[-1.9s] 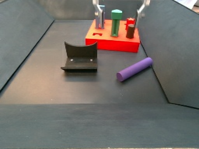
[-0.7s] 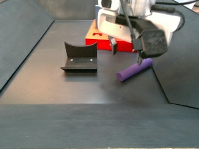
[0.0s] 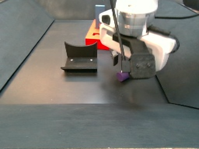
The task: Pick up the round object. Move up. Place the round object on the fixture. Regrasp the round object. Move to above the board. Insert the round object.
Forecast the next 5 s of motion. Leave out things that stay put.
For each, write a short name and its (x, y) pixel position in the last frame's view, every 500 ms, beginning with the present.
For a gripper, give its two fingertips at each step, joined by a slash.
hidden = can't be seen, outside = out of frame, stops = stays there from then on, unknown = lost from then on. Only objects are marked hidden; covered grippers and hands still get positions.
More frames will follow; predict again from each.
purple cylinder: (135, 69) (135, 70) (135, 70) (134, 70) (135, 66) (136, 57) (137, 47) (141, 32) (131, 24) (117, 20) (102, 17)
gripper: (116, 65)/(136, 77) (117, 69)/(136, 81) (122, 73)/(130, 78) (123, 73)/(132, 78) (121, 71)/(130, 76) (122, 61)/(132, 67) (123, 51)/(134, 57) (126, 37)/(137, 43) (120, 27)/(132, 32) (103, 25)/(113, 26) (91, 24)/(101, 25)

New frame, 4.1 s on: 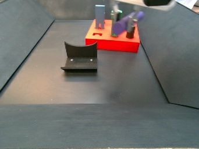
purple cylinder: (128, 23) (114, 20) (99, 16) (85, 13) (81, 13) (80, 21) (82, 35) (82, 43) (81, 47) stops
gripper: (116, 27)/(128, 30) (100, 24)/(111, 26) (89, 24)/(99, 24) (78, 19)/(89, 20) (74, 18)/(87, 18) (74, 26)/(87, 26) (76, 44)/(87, 44) (76, 58)/(86, 58) (68, 57)/(91, 58) (65, 43)/(90, 43) (62, 26)/(88, 26)

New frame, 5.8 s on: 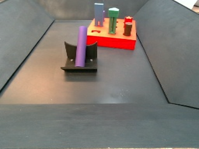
purple cylinder: (81, 47) (81, 47) (81, 47) (81, 47) (81, 47) (81, 47) (81, 47) (80, 46) (76, 38) (71, 22) hidden
gripper: outside outside outside outside outside (66, 2)/outside (69, 25)/(93, 23) (70, 39)/(92, 37) (72, 30)/(82, 30) (65, 10)/(75, 10) outside

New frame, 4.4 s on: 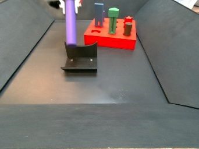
purple cylinder: (71, 22) hidden hidden hidden hidden hidden hidden (110, 3) (112, 7) (114, 11) (115, 13)
gripper: (66, 14)/(77, 14) outside outside outside outside outside outside outside outside (111, 1)/(119, 1) (111, 6)/(119, 6)

